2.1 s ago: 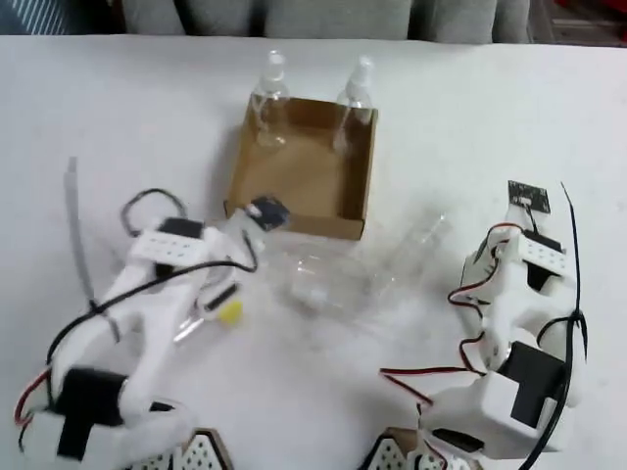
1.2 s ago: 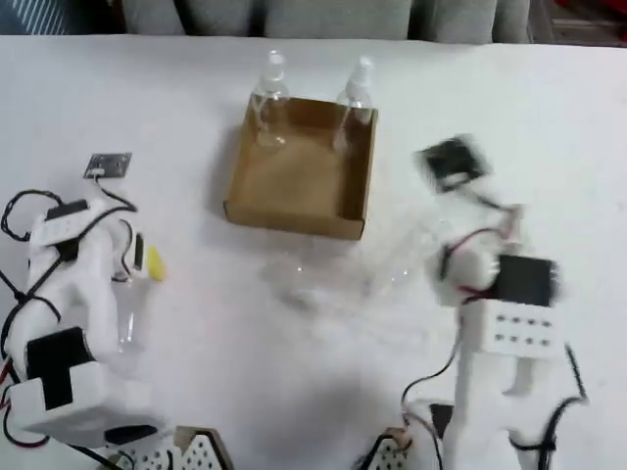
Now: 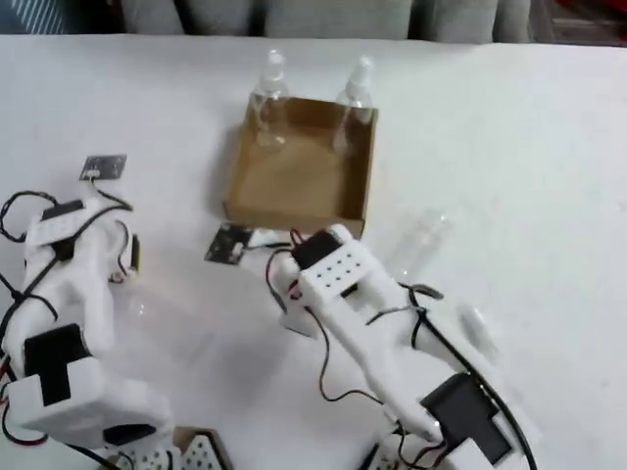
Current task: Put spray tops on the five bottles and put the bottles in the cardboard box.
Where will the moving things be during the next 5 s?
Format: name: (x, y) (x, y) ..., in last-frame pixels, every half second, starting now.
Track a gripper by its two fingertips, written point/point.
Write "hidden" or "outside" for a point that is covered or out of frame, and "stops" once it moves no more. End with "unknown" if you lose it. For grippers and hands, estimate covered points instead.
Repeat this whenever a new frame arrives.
clear plastic bottle: (166, 327) (166, 327) (161, 352) (166, 362) (172, 369) (178, 377) hidden hidden hidden hidden hidden
left gripper: (120, 272)/(135, 273) (114, 261)/(135, 258) (127, 323)/(174, 319) (95, 325)/(138, 317) (52, 312)/(83, 300) (9, 299)/(28, 283) outside outside outside outside outside
right gripper: (302, 310)/(315, 292) (305, 308)/(318, 290) (305, 310)/(319, 291) (285, 331)/(296, 308) (259, 356)/(267, 328) (233, 382)/(237, 348) (200, 393)/(203, 356) (182, 399)/(185, 357) (186, 401)/(190, 349) (202, 403)/(209, 328) (200, 407)/(213, 316)

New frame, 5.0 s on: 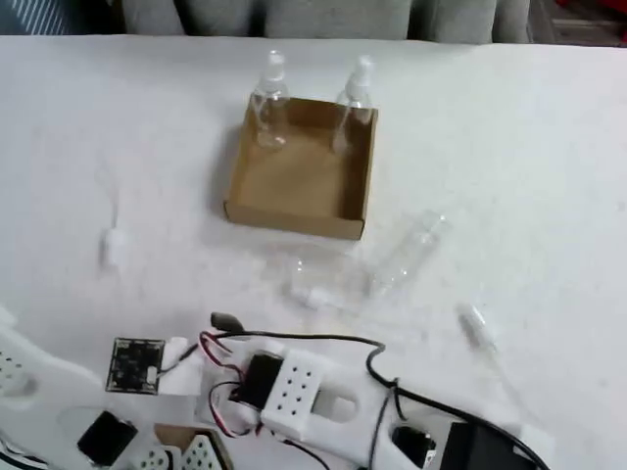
clear plastic bottle: hidden (162, 384) (148, 347) (160, 297) (172, 291) (190, 304) (210, 311) (219, 315) (202, 314) (179, 315) (162, 316)
left gripper: outside outside outside (8, 274)/(31, 259) (37, 267)/(60, 254) (77, 268)/(117, 256) (112, 278)/(181, 264) (137, 294)/(222, 285) (153, 309)/(226, 297) (160, 312)/(213, 309) (160, 308)/(205, 315)
right gripper: (200, 407)/(213, 316) (203, 405)/(216, 320) (194, 371)/(224, 304) (191, 346)/(243, 283) (192, 338)/(255, 275) (213, 328)/(274, 263) (245, 311)/(303, 242) (265, 301)/(319, 230) (265, 301)/(319, 230) (271, 296)/(326, 227) (286, 288)/(343, 220)

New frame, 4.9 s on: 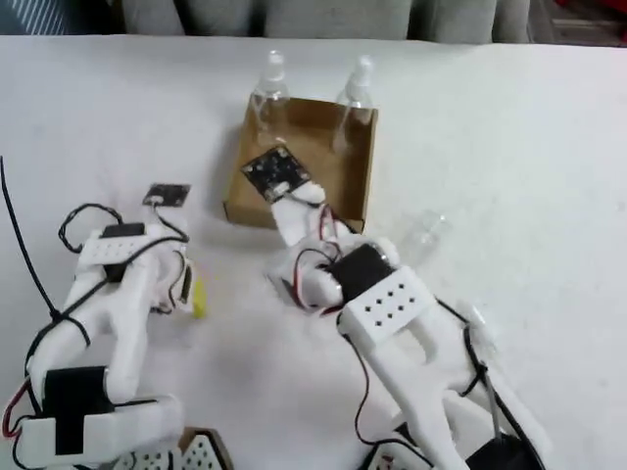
clear plastic bottle: (163, 316) (160, 316) (160, 316) (161, 315) (162, 315) (163, 315) (162, 313) (161, 312) (163, 285) (166, 248) (158, 248)
left gripper: (162, 310)/(200, 317) (152, 297)/(226, 305) (155, 294)/(228, 299) (156, 289)/(228, 295) (155, 280)/(225, 293) (157, 278)/(220, 295) (158, 278)/(210, 297) (157, 277)/(203, 295) (153, 253)/(198, 265) (148, 222)/(194, 226) (141, 216)/(189, 219)
right gripper: (280, 291)/(336, 222) (312, 275)/(370, 212) (312, 275)/(370, 212) (312, 275)/(370, 212) (312, 275)/(370, 212) (312, 275)/(370, 212) (312, 275)/(370, 212) (317, 273)/(377, 211) (336, 264)/(397, 209) (359, 261)/(417, 212) (368, 297)/(407, 236)

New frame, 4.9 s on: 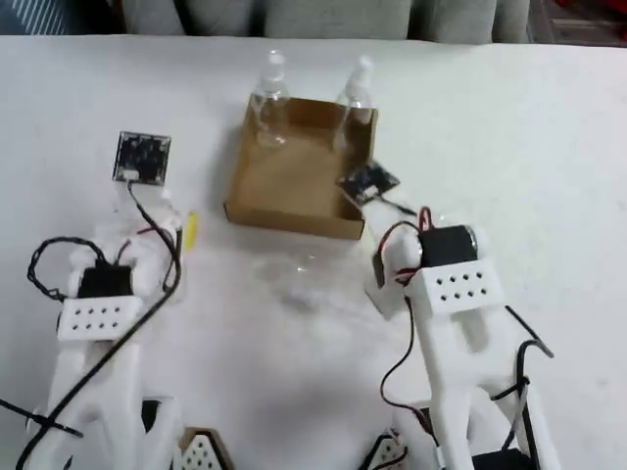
clear plastic bottle: (162, 247) (144, 253) (140, 256) (140, 257) (140, 257) (144, 245) (172, 232) (215, 226) (251, 249) stops
white spray top: (326, 301) (326, 301) hidden hidden hidden hidden hidden (389, 136) (387, 88) (283, 110) (277, 122)
clear plastic bottle: (318, 267) (318, 267) (318, 267) (319, 265) (320, 262) (316, 290) (315, 302) stops
left gripper: (145, 215)/(194, 219) (122, 219)/(169, 217) (118, 222)/(165, 220) (118, 223)/(165, 221) (118, 223)/(165, 221) (122, 210)/(171, 210) (157, 191)/(210, 200) (210, 183)/(264, 202) (240, 212)/(291, 231) stops
right gripper: (377, 291)/(418, 232) (329, 319)/(360, 250) (315, 334)/(338, 268) (311, 327)/(331, 275) (315, 315)/(327, 288) (344, 279)/(365, 256) (360, 219)/(391, 199) (367, 142)/(408, 127) (352, 81)/(410, 76) (255, 110)/(308, 97) (250, 120)/(298, 111)

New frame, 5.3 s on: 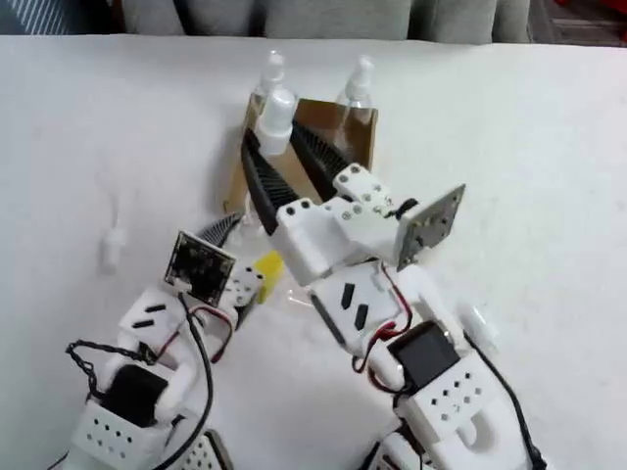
clear plastic bottle: (251, 249) (251, 249) (252, 251) (252, 250) (252, 250) (252, 250) (249, 245) (245, 240) (237, 219) (227, 188) (242, 149)
white spray top: (273, 131) (260, 171) (256, 195) (261, 211) (261, 211) (261, 211) (255, 207) (250, 204) (238, 189) (223, 165) (239, 110)
left gripper: (241, 212)/(292, 234) (241, 212)/(292, 234) (243, 214)/(294, 235) (242, 211)/(294, 231) (242, 211)/(294, 231) (242, 210)/(294, 230) (237, 205)/(291, 225) (232, 201)/(289, 219) (218, 182)/(282, 197) (199, 154)/(272, 163) (222, 109)/(286, 121)
right gripper: (247, 129)/(293, 121) (238, 173)/(277, 163) (239, 201)/(280, 184) (248, 222)/(306, 195) (298, 205)/(312, 200) (304, 175)/(315, 173) (347, 204)/(359, 201) (390, 233)/(403, 229) (434, 268)/(447, 266) (478, 307)/(491, 309) (486, 315)/(499, 317)

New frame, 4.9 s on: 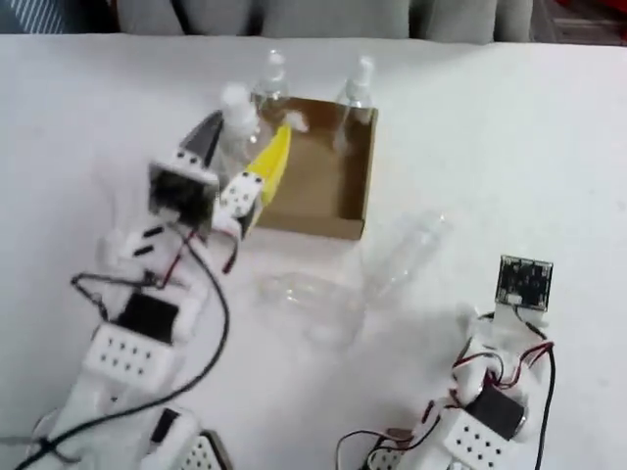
clear plastic bottle: (241, 153) (247, 135) (252, 133) (258, 142) (258, 144) (258, 146) (259, 147) (262, 149) stops
white spray top: (238, 113) (245, 99) (251, 99) (257, 110) (257, 112) (258, 113) (259, 114) (261, 117) stops
left gripper: (220, 111)/(287, 123) (230, 101)/(283, 112) (237, 103)/(284, 112) (244, 113)/(289, 120) (245, 112)/(290, 119) (245, 112)/(290, 117) (246, 113)/(294, 120) (248, 115)/(301, 126) (244, 123)/(301, 138) (229, 140)/(290, 156) (220, 150)/(284, 167)

